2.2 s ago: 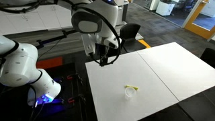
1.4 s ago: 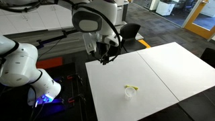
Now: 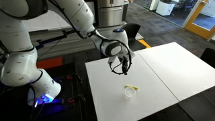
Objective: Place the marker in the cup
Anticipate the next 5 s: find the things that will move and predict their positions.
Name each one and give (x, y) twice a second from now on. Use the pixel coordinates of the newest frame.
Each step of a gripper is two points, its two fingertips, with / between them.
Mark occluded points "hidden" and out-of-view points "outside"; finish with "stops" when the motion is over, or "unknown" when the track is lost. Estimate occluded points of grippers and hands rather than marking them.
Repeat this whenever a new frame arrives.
gripper: (126, 74)/(127, 66) (126, 74)/(127, 66) (124, 77)/(125, 70) (125, 80)/(126, 72) (127, 82)/(129, 75) (130, 85)/(131, 79) (131, 87)/(132, 81) (131, 88)/(132, 82) (132, 88)/(132, 82) (133, 86)/(133, 83) (133, 85)/(133, 84)

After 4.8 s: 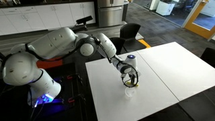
yellow marker: (133, 84) (133, 82) (133, 75) (126, 70) (124, 70) (126, 73) (129, 77) (131, 83) (133, 89) (137, 91) (137, 91)
gripper: (133, 85)/(133, 84) (134, 83)/(134, 82) (134, 76)/(134, 75) (126, 70)/(126, 69) (125, 71)/(124, 70) (126, 74)/(127, 73) (129, 77)/(130, 76) (131, 84)/(132, 83) (132, 90)/(134, 89) (137, 92)/(139, 91) (137, 92)/(139, 91)

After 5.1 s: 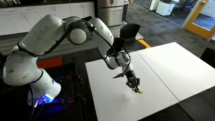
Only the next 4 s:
yellow marker: (137, 91) (134, 90) (132, 91) (131, 92) (129, 93) stops
gripper: (136, 92)/(138, 91) (133, 91)/(135, 90) (131, 92)/(133, 91) (130, 93)/(134, 91) (127, 90)/(135, 87) (128, 81)/(136, 77) (132, 77)/(136, 71) (130, 74)/(131, 67) (126, 72)/(125, 65)

